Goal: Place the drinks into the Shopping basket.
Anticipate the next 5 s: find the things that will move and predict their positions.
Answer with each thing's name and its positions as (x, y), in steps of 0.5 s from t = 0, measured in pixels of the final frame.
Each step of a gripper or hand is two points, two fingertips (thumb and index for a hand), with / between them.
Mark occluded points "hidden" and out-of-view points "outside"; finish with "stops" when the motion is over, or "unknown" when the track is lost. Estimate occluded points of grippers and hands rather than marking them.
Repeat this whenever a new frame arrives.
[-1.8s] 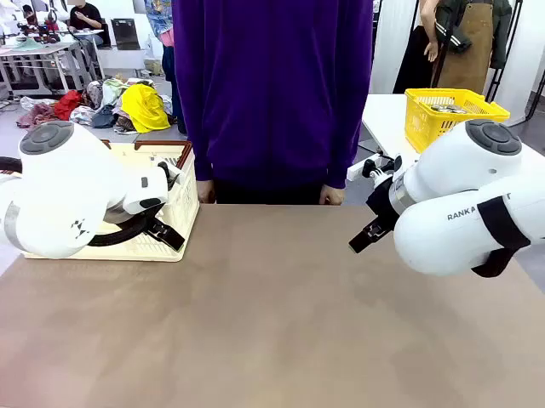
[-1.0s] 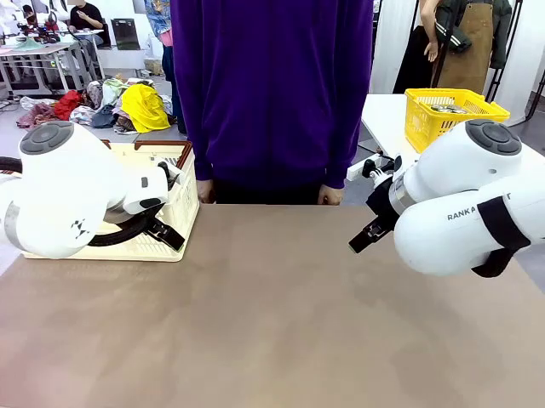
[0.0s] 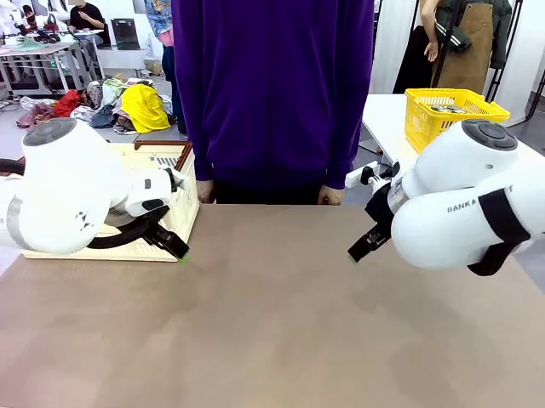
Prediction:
green soda can: (452, 124) (452, 124) (452, 124) (452, 124) (452, 124) (452, 124) (452, 124) (452, 124) (452, 124) (395, 158) (322, 201)
hand on the left: (212, 202)/(207, 201) (212, 202)/(207, 201) (212, 202)/(207, 201) (212, 202)/(207, 201) (221, 205)/(215, 206) (231, 206)/(226, 207) (244, 205)/(238, 207) (250, 204)/(244, 206) (246, 203)/(240, 204) (233, 199)/(228, 200) (219, 193)/(214, 195)
hand on the right: (319, 203)/(326, 203) (319, 203)/(326, 203) (319, 203)/(326, 203) (319, 203)/(326, 203) (330, 191)/(335, 191) (364, 163)/(370, 165) (413, 126)/(421, 129) (444, 103)/(452, 108) (446, 104)/(453, 109) (388, 139)/(400, 147) (314, 183)/(335, 195)
robot's left gripper: (181, 255)/(154, 238) (169, 252)/(155, 252) outside outside outside outside stops
robot's right gripper: (381, 236)/(353, 254) (396, 253)/(373, 254) (526, 212)/(528, 171) outside outside outside stops

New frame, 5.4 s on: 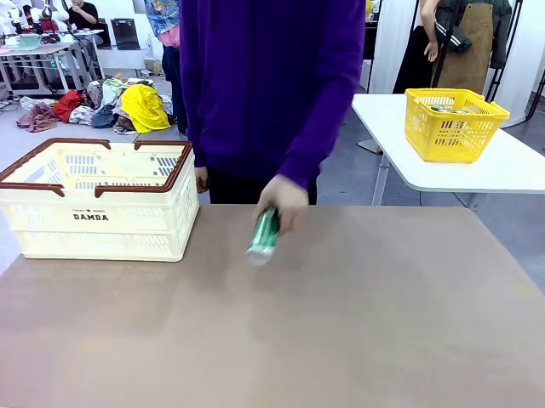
green soda can: (265, 235) (244, 269) (238, 284) (244, 287) stops
hand on the left: (207, 189)/(203, 190) (205, 181)/(201, 181) (205, 180)/(201, 179) (209, 184)/(205, 184) (211, 185)/(207, 185) (210, 184)/(206, 184) (209, 183)/(205, 183) (209, 184)/(206, 184) (224, 190)/(219, 191) (234, 193)/(229, 195) (230, 193)/(225, 196)
hand on the right: (255, 218)/(282, 233) (238, 251)/(263, 271) (234, 258)/(264, 281) (263, 252)/(278, 270) (268, 254)/(279, 270) (256, 257)/(271, 274) (244, 260)/(263, 279) (259, 243)/(286, 252) (330, 200)/(340, 201) (333, 203)/(339, 203) (328, 204)/(335, 204)
robot's left gripper: outside outside outside outside outside outside (76, 203)/(66, 226) (141, 231)/(117, 239) (3, 176)/outside (18, 162)/(9, 194) (159, 183)/(129, 192)

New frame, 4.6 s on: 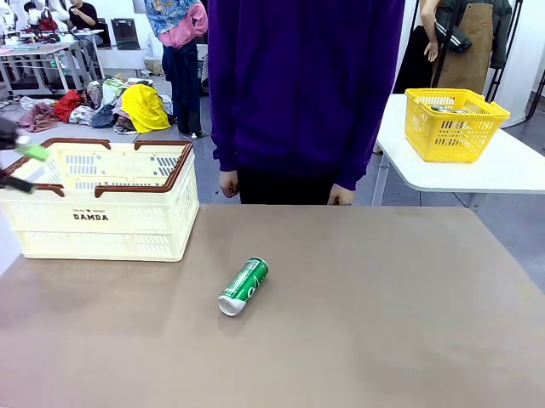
green soda can: (244, 286) (244, 286) (244, 286) (244, 286) (244, 286) (244, 286) (244, 286) (244, 286) (240, 286) (238, 286) (242, 248)
hand on the left: (236, 194)/(231, 196) (228, 193)/(223, 196) (221, 193)/(216, 196) (219, 194)/(214, 196) outside outside outside outside outside outside outside
hand on the right: (330, 205)/(336, 205) (328, 204)/(335, 203) (325, 203)/(332, 202) (322, 203)/(328, 202) (320, 203)/(327, 202) (320, 203)/(327, 202) (320, 203)/(327, 202) (320, 203)/(327, 202) (322, 203)/(330, 202) (329, 190)/(335, 192) (393, 119)/(399, 118)
robot's left gripper: (38, 160)/(26, 190) (184, 200)/(152, 202) (227, 252)/(194, 241) (224, 242)/(191, 233) (250, 252)/(213, 242) (265, 271)/(230, 256) (266, 284)/(232, 270) (268, 287)/(236, 274) (259, 287)/(234, 279) (256, 288)/(236, 281) (263, 270)/(242, 263)

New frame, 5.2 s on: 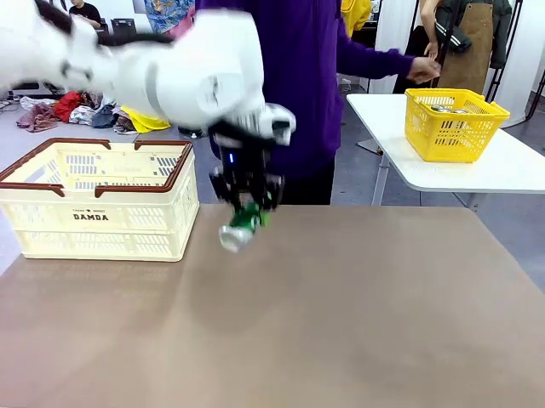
green soda can: (244, 223) (238, 191) (231, 184) (143, 105) (88, 124) (81, 165) (89, 168) (94, 176) (105, 193) (111, 205) (119, 212)
green soda can: (439, 125) (439, 125) (439, 119) (446, 62) (463, 71) (415, 152) (373, 219) (359, 268) (355, 275) stops
hand on the left: outside (255, 203)/(249, 205) (256, 201)/(251, 204) (258, 201)/(253, 204) (248, 202)/(242, 205) (230, 202)/(224, 203) (217, 196)/(212, 198) (212, 190)/(207, 191) (211, 190)/(206, 191) (212, 193)/(207, 194) (213, 196)/(208, 198)
hand on the right: (433, 78)/(440, 73) (430, 105)/(445, 107) (433, 107)/(446, 101) (438, 51)/(452, 57) (456, 66)/(475, 56) (402, 145)/(427, 147) (360, 206)/(386, 215) (335, 262)/(373, 263) (330, 275)/(373, 271) (335, 255)/(369, 252) (346, 208)/(358, 206)
robot's left gripper: (264, 228)/(241, 222) (257, 193)/(233, 188) (253, 191)/(229, 186) (161, 110)/(135, 111) (103, 126)/(79, 130) (97, 165)/(75, 169) (104, 166)/(83, 171) (107, 167)/(86, 171) (125, 188)/(106, 188) (126, 200)/(107, 201) (129, 201)/(105, 202)

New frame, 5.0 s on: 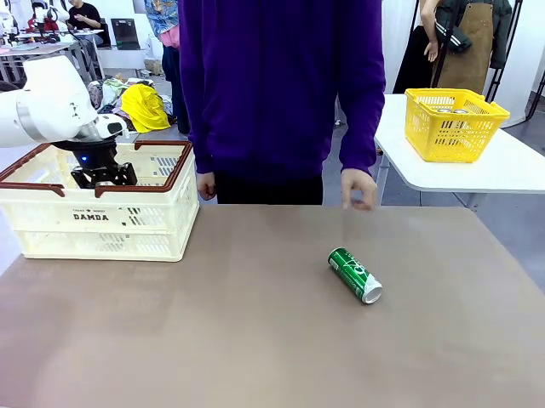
green soda can: (119, 212) (129, 218) (154, 227) (162, 230) stops
hand on the left: (213, 196)/(208, 198) (216, 200)/(211, 201) (218, 200)/(213, 201) (219, 200)/(214, 202) (217, 201)/(212, 202) (217, 201)/(212, 202) (221, 200)/(215, 202) (229, 198)/(224, 201) (238, 197)/(232, 199) (242, 197)/(237, 200) (238, 201)/(232, 203)
hand on the right: (346, 208)/(358, 206) (331, 203)/(338, 200) (324, 203)/(331, 201) (320, 203)/(328, 202) (317, 203)/(325, 202) (317, 203)/(325, 202) (320, 203)/(328, 202) (327, 204)/(335, 202) (334, 204)/(341, 202) (339, 204)/(346, 201) (347, 194)/(352, 190)
robot's left gripper: (129, 201)/(105, 202) (131, 196)/(99, 197) (126, 139)/(94, 148) (81, 83)/(62, 118) outside stops
robot's right gripper: outside outside outside outside outside outside outside outside outside outside (463, 267)/(424, 249)

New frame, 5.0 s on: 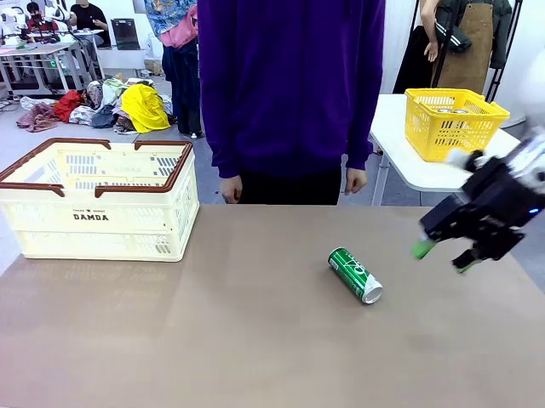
blue soda can: (458, 129) (458, 129) hidden hidden hidden hidden hidden hidden hidden hidden (283, 286)
hand on the left: (238, 201)/(232, 203) (248, 202)/(242, 204) (249, 201)/(244, 204) (244, 201)/(239, 203) (240, 200)/(235, 202) (235, 200)/(230, 202) (231, 199)/(226, 201) (226, 198)/(221, 200) (222, 198)/(217, 199) (217, 197)/(212, 199) (214, 196)/(209, 198)
hand on the right: (347, 194)/(352, 190) (445, 86)/(451, 84) (449, 105)/(459, 108) (429, 117)/(439, 120) (409, 129)/(419, 132) (390, 141)/(399, 144) (370, 153)/(379, 155) (351, 165)/(359, 167) (331, 177)/(338, 179) (311, 189)/(318, 191) (295, 199)/(302, 201)
robot's right gripper: (463, 267)/(424, 249) (446, 273)/(405, 262) (408, 266)/(367, 263) (395, 261)/(356, 258) (383, 260)/(354, 267) (473, 267)/(437, 266) outside outside outside outside (468, 218)/(431, 215)

